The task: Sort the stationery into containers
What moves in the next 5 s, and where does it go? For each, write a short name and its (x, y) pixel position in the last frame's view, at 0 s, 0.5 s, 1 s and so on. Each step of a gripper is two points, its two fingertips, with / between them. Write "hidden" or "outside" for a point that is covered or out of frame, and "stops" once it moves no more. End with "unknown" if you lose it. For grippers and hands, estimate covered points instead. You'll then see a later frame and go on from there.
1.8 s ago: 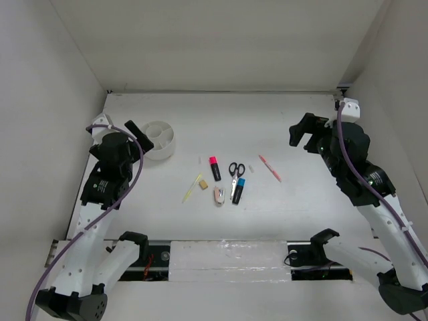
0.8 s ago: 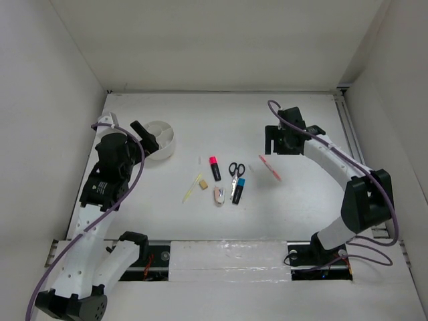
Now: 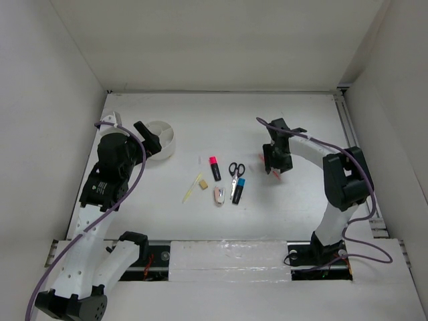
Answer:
thin orange highlighter pen: (270, 169) (271, 167) (264, 163) (259, 152) (258, 150) (257, 151) (255, 152) (255, 153) (254, 153) (239, 160) (222, 161)
clear pen cap: (199, 160) (199, 160) (199, 160) (199, 160) (199, 160) (199, 160) (199, 160) (199, 160) (198, 160) hidden (216, 122)
robot's left gripper: (133, 148)/(157, 136) (133, 148)/(157, 137) (156, 144)/(180, 138) (184, 153)/(207, 149) (189, 155)/(202, 153) (191, 157)/(201, 155) (194, 159)/(203, 157) (193, 160)/(200, 158) (196, 159)/(197, 159) (202, 133)/(203, 132) (212, 114)/(213, 114)
robot's right gripper: (269, 173)/(281, 172) (272, 175)/(273, 174) (265, 169)/(265, 169) (256, 159)/(256, 159) (260, 159)/(260, 159) (257, 160)/(257, 160) (256, 160)/(256, 160) (256, 162)/(256, 162) (256, 162)/(256, 162) (243, 169)/(243, 169) (218, 174)/(218, 174)

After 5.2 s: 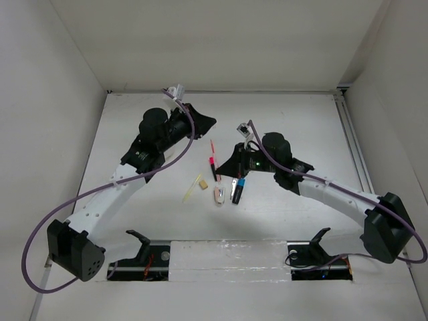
thin orange highlighter pen: (215, 160) (217, 158) (219, 154) (219, 152) (219, 150) (218, 151) (216, 152) (216, 151) (215, 150) (216, 147) (216, 145)
robot's right gripper: (216, 171)/(216, 171) (218, 166)/(218, 166) (219, 164)/(220, 164) (220, 161)/(220, 160) (219, 160)/(219, 160) (218, 160)/(218, 160) (215, 164)/(215, 164) (215, 163)/(215, 162) (215, 160)/(215, 160) (216, 156)/(216, 156) (216, 154)/(216, 154)

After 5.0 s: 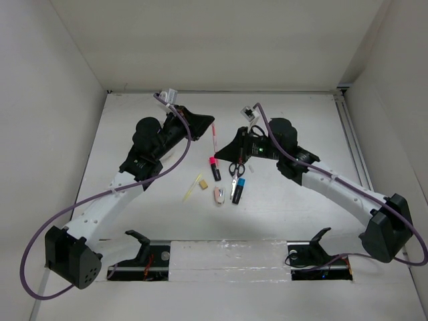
thin orange highlighter pen: (215, 146) (218, 142) (220, 140) (218, 139) (213, 137) (215, 135) (212, 133) (211, 126) (210, 122) (203, 117) (181, 104)
clear pen cap: (213, 121) (215, 119) (216, 117) (215, 116) (212, 115) (211, 113) (207, 110) (208, 104) (208, 101) (198, 96) (175, 88)
robot's left gripper: (212, 117)/(213, 117) (214, 114)/(215, 115) (215, 112)/(216, 112) (214, 113)/(215, 113) (212, 111)/(213, 112) (212, 110)/(212, 110) (211, 111)/(217, 113) (196, 99)/(215, 103) (202, 113)/(219, 117) (213, 116)/(215, 116) (178, 100)/(180, 99)
robot's right gripper: (215, 154)/(215, 154) (218, 151)/(218, 151) (221, 149)/(221, 149) (219, 147)/(219, 147) (214, 145)/(214, 145) (217, 144)/(217, 144) (215, 146)/(215, 146) (212, 135)/(212, 135) (211, 132)/(211, 132) (207, 140)/(213, 127) (240, 145)/(252, 130)

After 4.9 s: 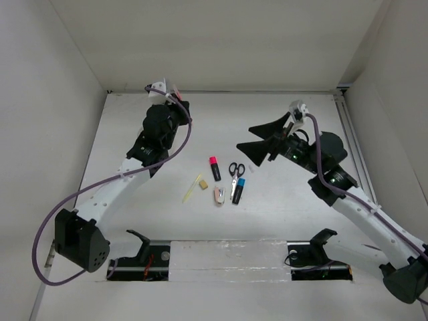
thin orange highlighter pen: (181, 104) hidden (129, 106) (134, 110) (138, 116) (142, 123) (146, 131) (147, 131) (147, 130) hidden (147, 130)
clear pen cap: (175, 88) hidden (123, 90) (128, 94) (133, 100) (138, 108) (146, 118) (148, 119) (148, 120) hidden (148, 120)
robot's left gripper: (184, 101)/(186, 101) (141, 89)/(143, 88) (127, 101)/(128, 101) (133, 105)/(134, 104) (137, 114)/(139, 113) (140, 118)/(143, 118) (132, 121)/(148, 117) (106, 89)/(132, 80) (124, 101)/(150, 98) (167, 149)/(191, 149) (178, 171)/(201, 174)
robot's right gripper: (237, 143)/(249, 128) (236, 165)/(247, 151) (230, 175)/(240, 159) (230, 177)/(239, 160) (232, 178)/(240, 160) (233, 178)/(241, 160) (233, 176)/(241, 159) (230, 166)/(247, 156) (250, 149)/(271, 148) stops

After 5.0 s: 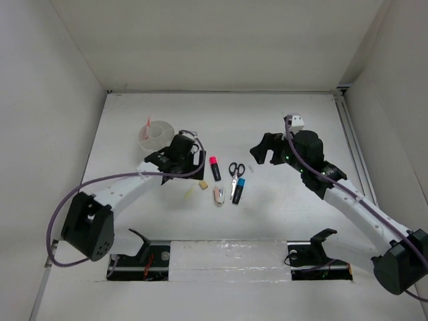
thin yellow highlighter pen: (192, 188) (192, 188) (192, 188) (192, 188) (191, 186) (188, 162) hidden (192, 152) (194, 153) (196, 153) (198, 154)
robot's left gripper: (178, 171)/(202, 174) (180, 179)/(202, 185) (181, 183)/(199, 189) (188, 186)/(196, 189) (191, 186)/(192, 187) (187, 163)/(188, 163) (189, 148)/(190, 148) (192, 150)/(194, 151) (196, 152)/(197, 153) stops
robot's right gripper: (250, 150)/(269, 147) (248, 153)/(265, 148) (247, 155)/(263, 148) (246, 155)/(262, 149) (247, 155)/(263, 148) (244, 155)/(261, 150) (245, 149)/(257, 148) (244, 164)/(255, 162) (247, 167)/(257, 165) (251, 168)/(256, 167) (252, 167)/(252, 167)

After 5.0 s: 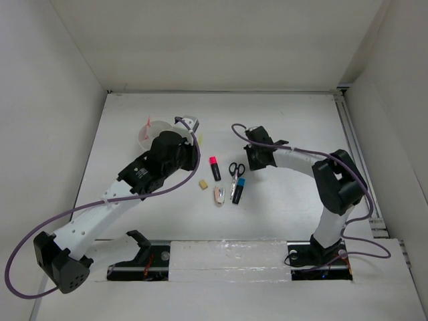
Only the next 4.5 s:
thin yellow highlighter pen: (197, 154) (206, 155) (214, 156) (220, 157) (220, 157) (221, 157) (221, 157) (221, 157) (219, 156) (215, 154)
clear pen cap: hidden hidden hidden (235, 118) (231, 123) (229, 126) stops
robot's left gripper: (198, 154)/(199, 154) (206, 156)/(207, 156) (219, 156)/(220, 157) (221, 157)/(222, 157) (221, 157)/(222, 157) (222, 157)/(223, 158) (222, 158)/(223, 159) (222, 158)/(223, 158) (221, 157)/(222, 158) (215, 154)/(216, 154)
robot's right gripper: (252, 168)/(252, 167) (248, 134)/(248, 134) (234, 121)/(234, 121) (234, 119)/(234, 119) (228, 126)/(228, 126) (229, 127)/(229, 127) (229, 126)/(229, 126) (229, 128)/(229, 128) stops

